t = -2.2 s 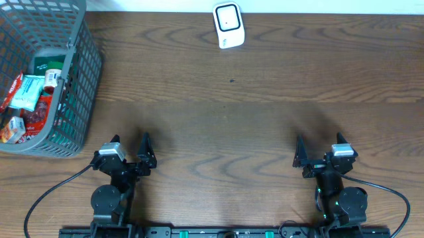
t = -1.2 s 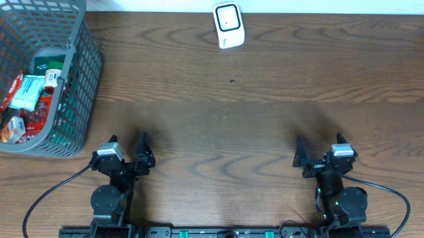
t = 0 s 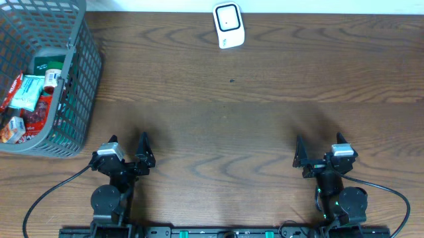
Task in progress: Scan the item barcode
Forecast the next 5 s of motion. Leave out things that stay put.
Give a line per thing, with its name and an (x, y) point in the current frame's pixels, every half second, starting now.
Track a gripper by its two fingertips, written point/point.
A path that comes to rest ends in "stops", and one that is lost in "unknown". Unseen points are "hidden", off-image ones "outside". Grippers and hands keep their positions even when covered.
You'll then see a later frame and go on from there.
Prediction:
robot's left gripper: (118, 136)/(145, 133) (118, 136)/(145, 133) (118, 136)/(145, 133) (118, 136)/(145, 133) (118, 136)/(145, 133) (118, 136)/(145, 133) (118, 136)/(145, 133) (118, 136)/(145, 133) (118, 135)/(146, 133) (108, 136)/(140, 135) (87, 100)/(128, 99)

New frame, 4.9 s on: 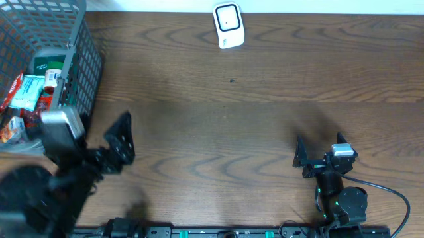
small jar with green lid: (53, 77) (53, 77) (53, 77) (53, 77) (53, 77) (53, 77) (52, 78) hidden hidden hidden (70, 45)
robot's left gripper: (92, 112)/(129, 111) (99, 69)/(138, 68) (91, 42)/(121, 40) outside/(17, 38) (7, 72)/(41, 56) (31, 78)/(61, 65) (46, 84)/(65, 74) (52, 89)/(71, 79) (46, 82)/(64, 73) outside/(16, 30) (73, 55)/(100, 46)

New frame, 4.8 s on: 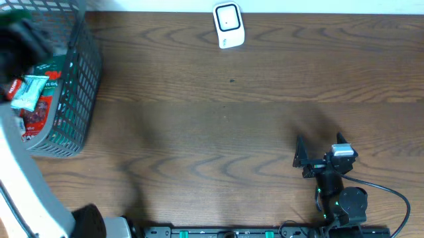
small jar with green lid: (15, 33) (152, 63) (191, 98) (231, 132) stops
robot's left gripper: (24, 50)/(50, 35) (144, 71)/(169, 69) (209, 123)/(229, 126) (221, 135)/(240, 137) (218, 135)/(244, 137) (218, 131)/(246, 134) (219, 121)/(248, 125) (210, 116)/(241, 122) (160, 67)/(197, 70) (15, 62)/(53, 41) outside/(26, 72)

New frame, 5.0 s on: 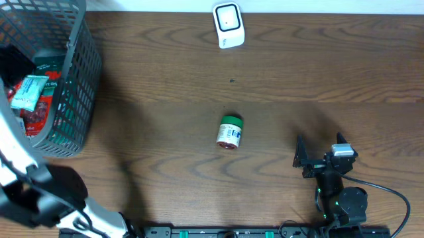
red snack pouch: (34, 119) (34, 119) (34, 119) (34, 119) (34, 119) (34, 119) (30, 112) (18, 96) (102, 80) (186, 80) (202, 95)
pale teal wipes packet: (29, 93) (29, 93) (29, 93) (29, 93) (29, 93) (29, 93) (32, 86) (36, 84) stops
slim red sachet: (11, 93) hidden hidden hidden hidden hidden (17, 79) (20, 72) stops
robot's left gripper: outside/(26, 72) (24, 113)/(51, 95) (33, 123)/(57, 109) (35, 129)/(58, 116) (37, 122)/(49, 117) (34, 122)/(51, 115) (31, 113)/(37, 110) outside (101, 56)/(106, 53) (189, 82)/(193, 80) (203, 95)/(206, 92)

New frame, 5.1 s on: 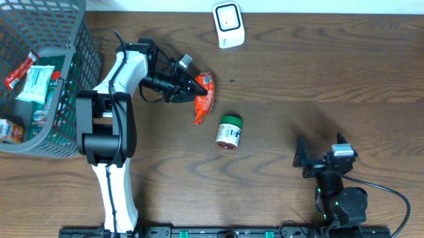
red snack pouch: (204, 97) (198, 104) (187, 108) (185, 110) (185, 110) (184, 113) (185, 117) stops
robot's left gripper: (203, 96)/(206, 93) (195, 101)/(199, 99) (166, 96)/(184, 95) (172, 76)/(173, 76) (187, 100)/(188, 100) (184, 114)/(185, 113) (181, 94)/(184, 94) (187, 98)/(191, 98) (180, 89)/(187, 89) (172, 122)/(179, 121) (172, 110)/(178, 110)

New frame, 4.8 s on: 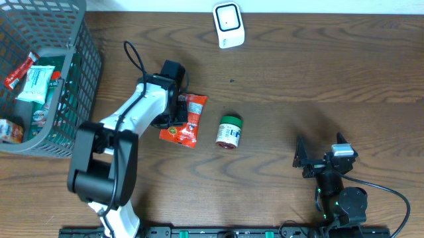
red snack pouch: (183, 119) (183, 119) (183, 122) (183, 124) (183, 124) (184, 124) (185, 124) (189, 124) (194, 126) (201, 129) (206, 132)
robot's left gripper: (171, 124)/(178, 123) (168, 107)/(175, 107) (165, 123)/(171, 123) (170, 104)/(177, 103) (173, 107)/(181, 106) (169, 101)/(171, 101) (167, 119)/(169, 119) (172, 110)/(175, 110) (186, 116)/(189, 116) (177, 127)/(184, 126) (183, 130)/(191, 129)

